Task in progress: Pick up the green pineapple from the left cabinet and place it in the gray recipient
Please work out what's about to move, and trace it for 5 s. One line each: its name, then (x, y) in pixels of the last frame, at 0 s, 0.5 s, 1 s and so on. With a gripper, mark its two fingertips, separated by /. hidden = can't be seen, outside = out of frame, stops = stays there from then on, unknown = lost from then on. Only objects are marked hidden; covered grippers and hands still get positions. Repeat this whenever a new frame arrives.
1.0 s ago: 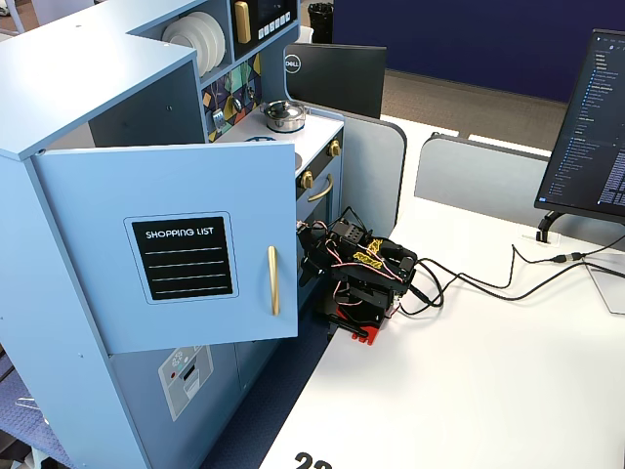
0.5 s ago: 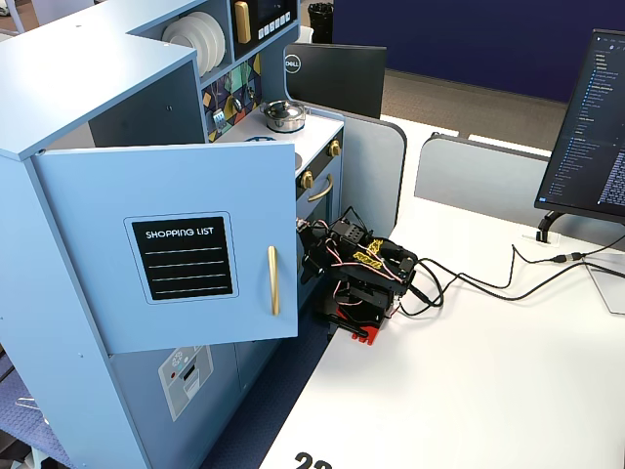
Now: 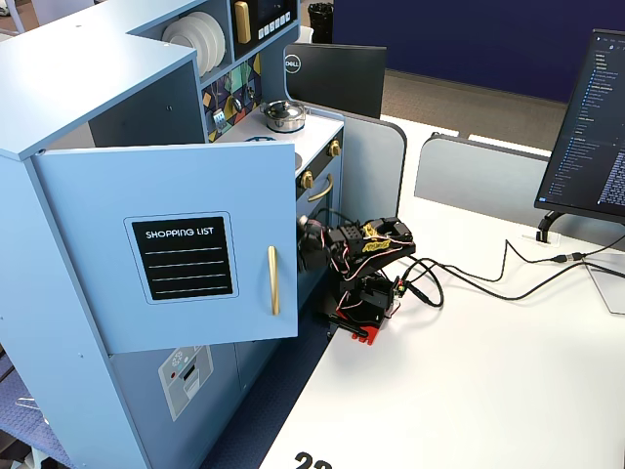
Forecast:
green toy pineapple: hidden hidden hidden hidden hidden (246, 127) (218, 134) hidden hidden hidden hidden
black robot gripper: (270, 277)/(270, 270) (235, 257)/(239, 237) (215, 259)/(218, 238) (202, 255)/(204, 244) (250, 231)/(254, 220) (249, 166)/(257, 157) (216, 146)/(226, 138) (252, 187)/(263, 168) (292, 279)/(291, 274) (300, 277)/(298, 272) (305, 276)/(303, 272)

